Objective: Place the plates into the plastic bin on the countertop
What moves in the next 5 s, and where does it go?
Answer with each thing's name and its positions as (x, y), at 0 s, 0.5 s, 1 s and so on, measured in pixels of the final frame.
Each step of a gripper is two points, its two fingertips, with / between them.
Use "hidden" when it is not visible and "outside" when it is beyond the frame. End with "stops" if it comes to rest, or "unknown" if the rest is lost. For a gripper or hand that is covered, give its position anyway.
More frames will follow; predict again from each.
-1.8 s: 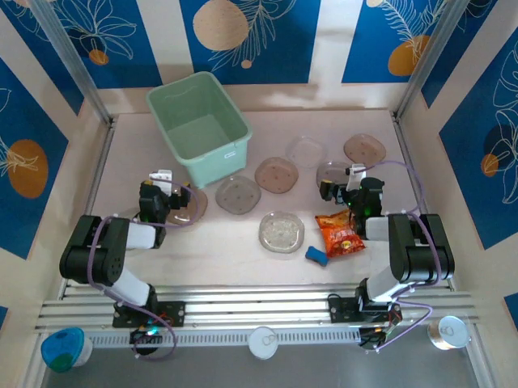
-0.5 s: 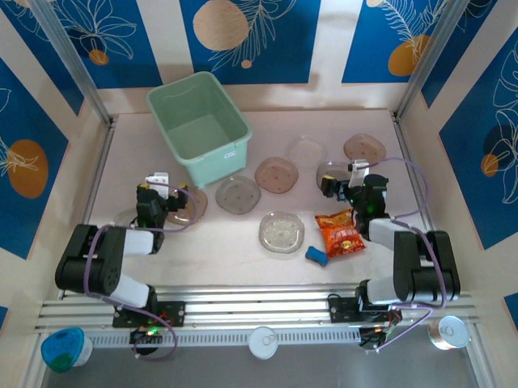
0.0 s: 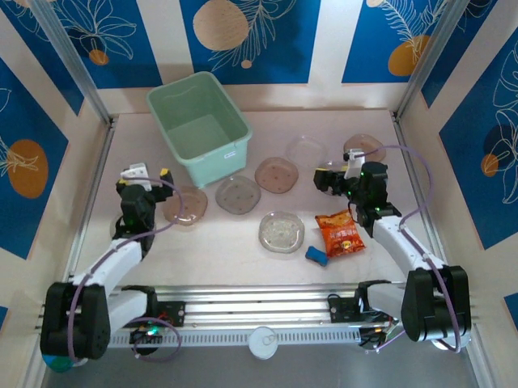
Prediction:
gray translucent plate: (238, 195) (238, 195) (238, 195) (238, 195) (238, 195) (237, 195) (235, 194) (241, 188) (256, 178) (284, 169) (301, 162)
robot's left gripper: (131, 177)/(161, 171) (138, 157)/(168, 149) (146, 165)/(174, 155) (148, 165)/(176, 155) (149, 167)/(177, 157) (150, 169)/(177, 159) (150, 170)/(178, 160) (150, 167)/(178, 158) (152, 150)/(176, 145) (163, 150)/(178, 147) (177, 147)/(183, 145)
robot's right gripper: (318, 170)/(341, 169) (288, 172)/(303, 178) (259, 189)/(270, 196) (252, 195)/(260, 202) (254, 201)/(261, 206) (251, 199)/(257, 204) (253, 201)/(255, 203) (255, 198)/(256, 199) (277, 189)/(277, 190) (308, 182)/(308, 183) (317, 181)/(317, 181)

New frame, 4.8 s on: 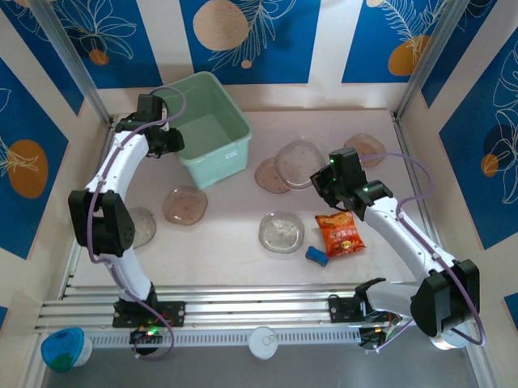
green plastic bin: (202, 129) (217, 137) (230, 146) (232, 151) (233, 157) stops
gray translucent plate: (300, 164) (303, 158) (301, 149) (277, 129) (245, 116) (226, 118) (219, 129) (217, 142) (218, 148) (218, 154) (218, 156)
pink translucent plate: (277, 175) (281, 176) (285, 178) stops
robot's left gripper: (171, 147)/(180, 145) (186, 151)/(191, 150) (190, 160)/(196, 158) (195, 168)/(200, 166) (194, 173)/(199, 171) (191, 176)/(201, 172) (164, 162)/(183, 156) (150, 173)/(170, 167) (152, 188)/(172, 182) stops
robot's right gripper: (316, 181)/(316, 181) (321, 178)/(321, 178) (320, 165)/(320, 166) (294, 148)/(295, 148) (261, 132)/(262, 132) (238, 132)/(239, 133) (233, 141)/(233, 142) (229, 154)/(229, 155) (225, 161)/(226, 161) (224, 162)/(225, 165) (218, 151)/(227, 166)

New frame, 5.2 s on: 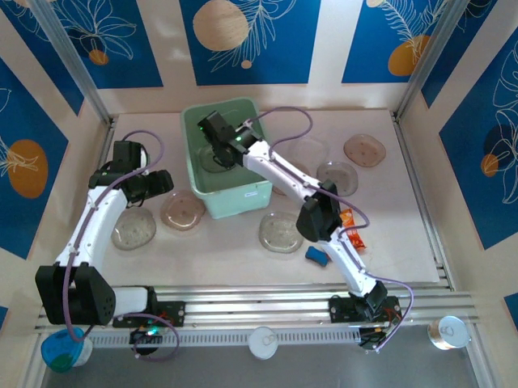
brown translucent plate: (183, 210) (183, 210) (183, 210) (183, 210) (183, 210) (183, 210) (181, 207) (182, 205) (183, 200) (182, 191) (171, 173)
robot's left gripper: (146, 191)/(167, 184) (145, 192)/(166, 189) (150, 198)/(169, 197) (162, 207)/(180, 209) (163, 202)/(178, 204) (159, 202)/(173, 203) (163, 205)/(172, 205) (165, 204)/(169, 204) (165, 202)/(166, 202) (162, 195)/(163, 195) (152, 180)/(152, 180)
robot's right gripper: (217, 139)/(229, 155) (229, 123)/(251, 135) (283, 139)/(304, 145) (306, 159)/(324, 166) (305, 161)/(323, 168) (302, 162)/(318, 168) stops

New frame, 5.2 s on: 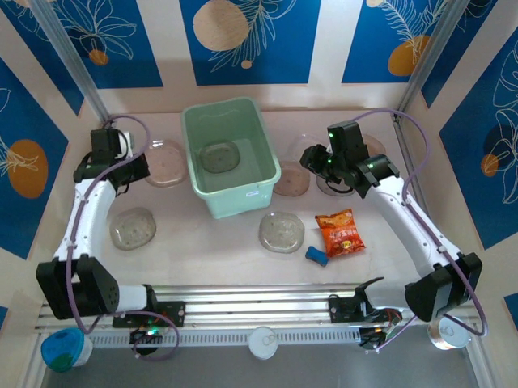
brown translucent plate: (164, 163) (176, 135) (188, 110) (201, 107) (204, 108) (205, 109) (207, 109) (208, 110) (208, 111) (208, 111) (218, 115)
robot's left gripper: (142, 168)/(142, 168) (131, 142)/(131, 142) (170, 124)/(171, 124) (180, 122)/(181, 122) (185, 124)/(185, 124) (187, 125)/(187, 125) (188, 126)/(188, 125) (190, 126)/(190, 126) (190, 127)/(190, 127) (184, 133)/(195, 125) (156, 133)/(174, 122)
robot's right gripper: (305, 159)/(315, 164) (287, 142)/(297, 148) (236, 133)/(245, 139) (224, 122)/(231, 128) (219, 123)/(225, 128) (218, 125)/(226, 131) (222, 127)/(231, 135) (224, 131)/(230, 138) (224, 131)/(228, 135) (223, 131)/(223, 131) (228, 130)/(229, 131)

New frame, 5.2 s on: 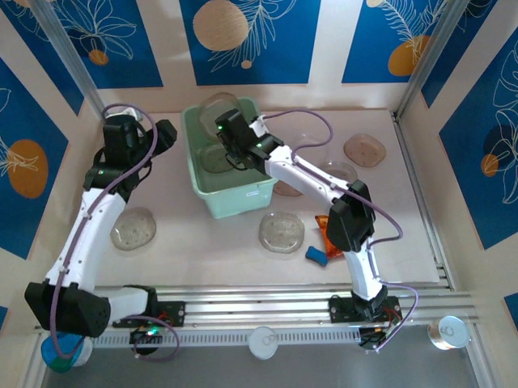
brown translucent plate: (222, 117) (225, 132) (221, 139) (219, 145) (218, 148) (219, 151) stops
robot's left gripper: (153, 137)/(170, 127) (172, 154)/(187, 145) (183, 155)/(195, 146) (181, 156)/(195, 148) (177, 159)/(191, 152) (174, 160)/(189, 153) (165, 165)/(182, 157) (146, 178)/(165, 168) (135, 212)/(156, 200) (125, 231)/(147, 217) (129, 233)/(149, 220)
robot's right gripper: (231, 137)/(231, 137) (231, 150)/(231, 151) (228, 157)/(228, 157) (227, 162)/(227, 162) (224, 159)/(226, 162) (222, 154)/(227, 167) (213, 141)/(228, 164) (218, 136)/(238, 157) (254, 131)/(280, 148) (283, 149)/(307, 162) (281, 151)/(305, 163)

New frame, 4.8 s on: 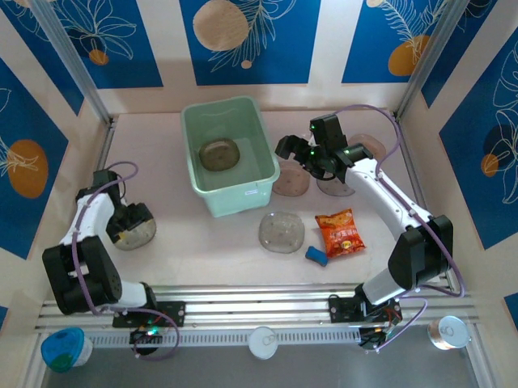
gray translucent plate: (133, 228) (133, 228) (140, 223) (147, 218) (155, 213) (162, 209) (162, 208) (163, 205) (163, 198) (155, 173) (146, 137)
robot's left gripper: (125, 236)/(147, 222) (138, 230)/(157, 218) (147, 224)/(166, 213) (167, 212)/(185, 202) (148, 199)/(168, 189) (136, 212)/(153, 205) (142, 215)/(150, 211) (146, 214)/(149, 212) (146, 206)/(146, 205) (132, 182)/(132, 182) (134, 139)/(134, 139)
robot's right gripper: (281, 151)/(305, 163) (283, 153)/(306, 165) (282, 157)/(306, 170) (282, 157)/(306, 170) (284, 154)/(306, 166) (289, 155)/(307, 165) (291, 160)/(307, 168) (292, 162)/(307, 170) (298, 162)/(311, 170) (298, 162)/(311, 172) (278, 152)/(292, 162)

